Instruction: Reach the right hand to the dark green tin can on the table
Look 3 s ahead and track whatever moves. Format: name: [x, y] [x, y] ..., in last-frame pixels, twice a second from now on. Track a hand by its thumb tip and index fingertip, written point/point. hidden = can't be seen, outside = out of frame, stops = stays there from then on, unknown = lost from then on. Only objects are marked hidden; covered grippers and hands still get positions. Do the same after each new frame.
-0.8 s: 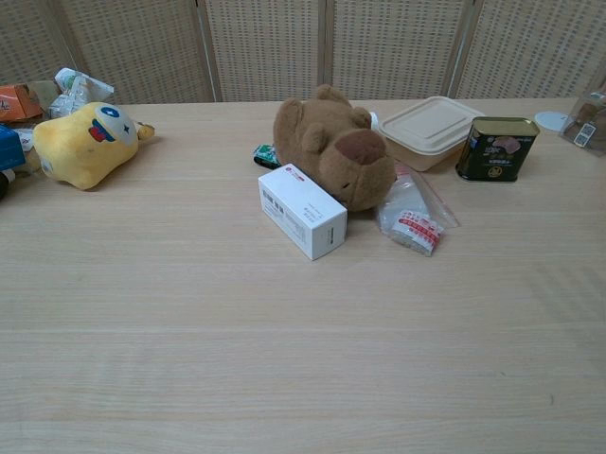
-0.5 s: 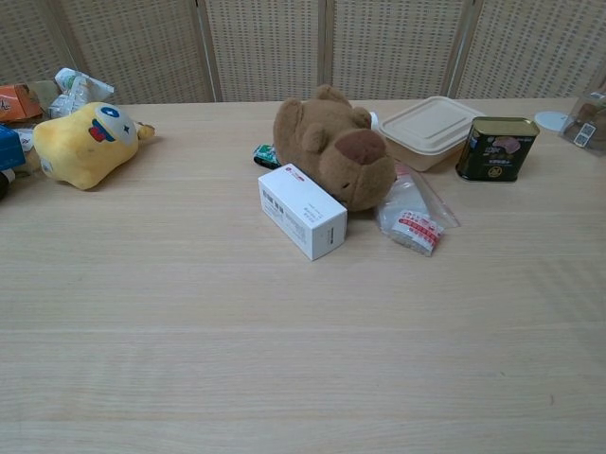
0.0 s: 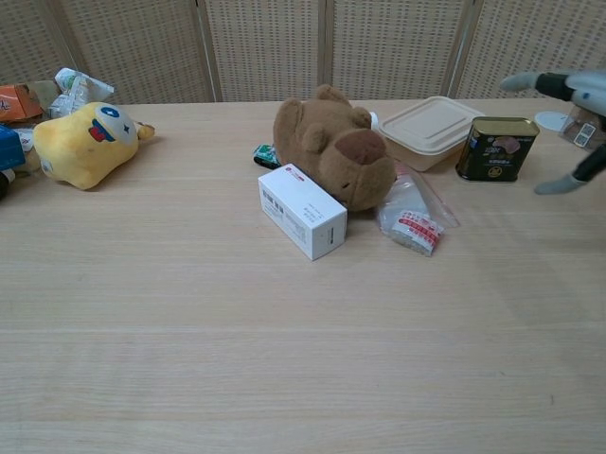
dark green tin can: [497, 149] [497, 149] [497, 149] [508, 167] [512, 156] [496, 112] [493, 41]
robot hand: [537, 190]/[503, 85] [490, 168]/[466, 87] [492, 166]/[471, 90] [486, 176]/[476, 127] [483, 162]/[477, 125] [466, 121]/[459, 80] [459, 44]/[457, 14]

